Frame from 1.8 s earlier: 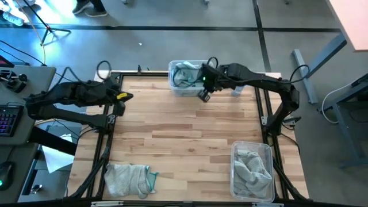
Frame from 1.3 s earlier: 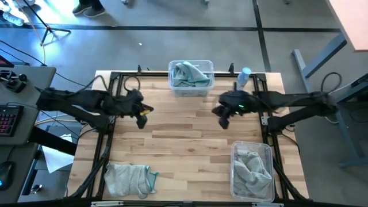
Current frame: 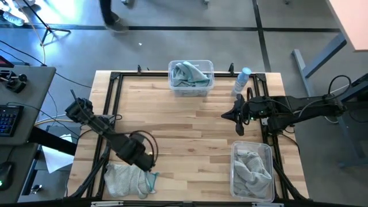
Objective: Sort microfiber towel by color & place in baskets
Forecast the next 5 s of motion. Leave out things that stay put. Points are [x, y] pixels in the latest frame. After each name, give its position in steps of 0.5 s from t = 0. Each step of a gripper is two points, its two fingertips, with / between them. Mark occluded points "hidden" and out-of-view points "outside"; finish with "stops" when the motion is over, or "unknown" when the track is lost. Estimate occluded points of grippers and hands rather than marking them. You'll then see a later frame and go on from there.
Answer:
grey microfiber towel: [127, 181] [127, 181] [127, 181] [127, 180] [132, 174] [144, 149] [149, 124] [157, 120] [171, 112] [179, 112] [178, 105]
teal microfiber towel: [144, 180] [144, 180] [144, 180] [144, 180] [144, 176] [146, 154] [148, 125] [147, 118] stops
robot's left gripper: [131, 152]/[131, 152] [108, 160]/[112, 162] [105, 163]/[109, 164] [109, 164]/[111, 165] [117, 152]/[117, 152] [136, 123]/[136, 123] [136, 101]/[136, 101] [143, 82]/[143, 82] [163, 86]/[163, 86] [170, 78]/[170, 78] [161, 68]/[161, 68]
robot's right gripper: [221, 117]/[221, 117] [221, 117]/[221, 117] [221, 117]/[221, 117] [221, 117]/[221, 117] [221, 117]/[221, 117] [217, 119]/[217, 119] [210, 116]/[210, 116] [198, 104]/[199, 102] [170, 99]/[172, 88] [165, 104]/[168, 93] [169, 101]/[170, 96]

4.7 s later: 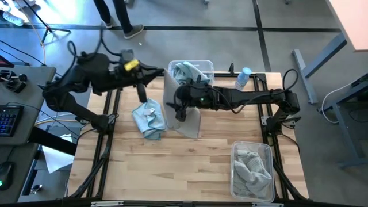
grey microfiber towel: [181, 108] [177, 103] [187, 110] [213, 114] [240, 117] [252, 142] [260, 159] [258, 164] [254, 169] [251, 174] [250, 174]
robot's left gripper: [164, 69]/[164, 69] [165, 71]/[165, 72] [161, 73]/[163, 78] [156, 86]/[158, 91] [158, 93]/[161, 97] [160, 93]/[163, 96] [162, 96]/[166, 99] [167, 103]/[171, 106] [169, 105]/[172, 109] [169, 112]/[172, 116] [169, 117]/[171, 122]
robot's right gripper: [167, 104]/[171, 93] [170, 99]/[170, 98] [177, 98]/[177, 98] [204, 91]/[204, 91] [239, 108]/[239, 108] [258, 135]/[258, 135] [263, 157]/[263, 157] [257, 159]/[257, 159] [256, 167]/[256, 167] [248, 179]/[248, 179] [248, 173]/[248, 173]

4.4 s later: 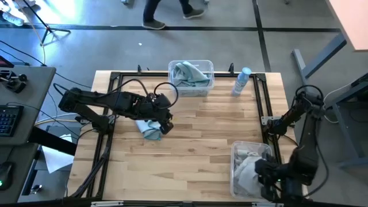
grey microfiber towel: [251, 174] [250, 174] [249, 174] [246, 171] [241, 164] [236, 157] [240, 159] [252, 168] stops
robot's left gripper: [169, 111]/[172, 115] [169, 117]/[171, 121] [169, 118]/[171, 122] [169, 117]/[171, 121] [169, 116]/[171, 121] [169, 116]/[171, 121] [169, 117]/[171, 121] stops
robot's right gripper: [250, 178]/[250, 178] [248, 173]/[248, 173] [248, 172]/[248, 172] [247, 175]/[248, 171] [247, 170]/[247, 166] [236, 146]/[236, 146] [246, 157]/[246, 157] [269, 164]/[269, 163] [259, 166]/[259, 166] [250, 171]/[250, 171] [249, 173]/[249, 173]

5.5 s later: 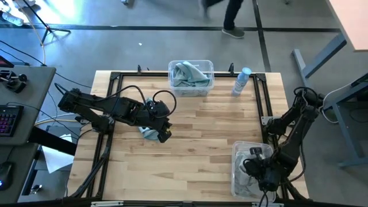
robot's left gripper: [169, 120]/[171, 124] [169, 119]/[171, 124] [169, 119]/[171, 123] [169, 117]/[171, 122] [165, 110]/[167, 115] [154, 106]/[156, 110] [142, 99]/[145, 102] [136, 104]/[139, 107] [133, 108]/[136, 111] [135, 114]/[136, 114] [141, 104]/[141, 104]
robot's right gripper: [251, 174]/[250, 170] [255, 169]/[253, 161] [242, 146]/[242, 145] [232, 132]/[232, 132] [222, 120]/[222, 120] [222, 114]/[222, 114] [224, 108]/[224, 108] stops

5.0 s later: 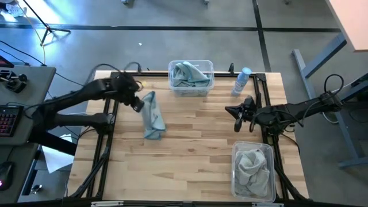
teal microfiber towel: [152, 117] [155, 95] [186, 76] [190, 61] [192, 72] [190, 78] stops
robot's left gripper: [141, 104]/[141, 104] [156, 77]/[156, 77] [176, 42]/[176, 42] [192, 32]/[192, 32] [189, 52]/[189, 52] [195, 72]/[195, 72] [194, 79]/[194, 79] [192, 81]/[195, 81] [191, 83]/[194, 83] [194, 76]/[198, 76] [191, 72]/[193, 74]

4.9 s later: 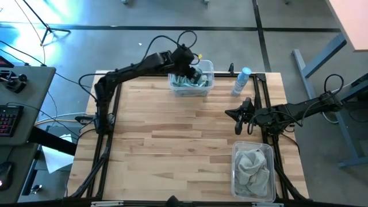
robot's left gripper: [192, 70]/[195, 72] [189, 90]/[189, 90] [166, 108]/[166, 108] [153, 116]/[153, 116] [147, 118]/[147, 118] stops
robot's right gripper: [225, 112]/[225, 112] [225, 112]/[225, 112] [226, 110]/[226, 110] [226, 108]/[226, 108] [227, 105]/[227, 104] [228, 103]/[228, 103] [228, 102]/[228, 102] [228, 102]/[228, 102] [227, 104]/[227, 104] [224, 116]/[224, 116] [224, 118]/[224, 118]

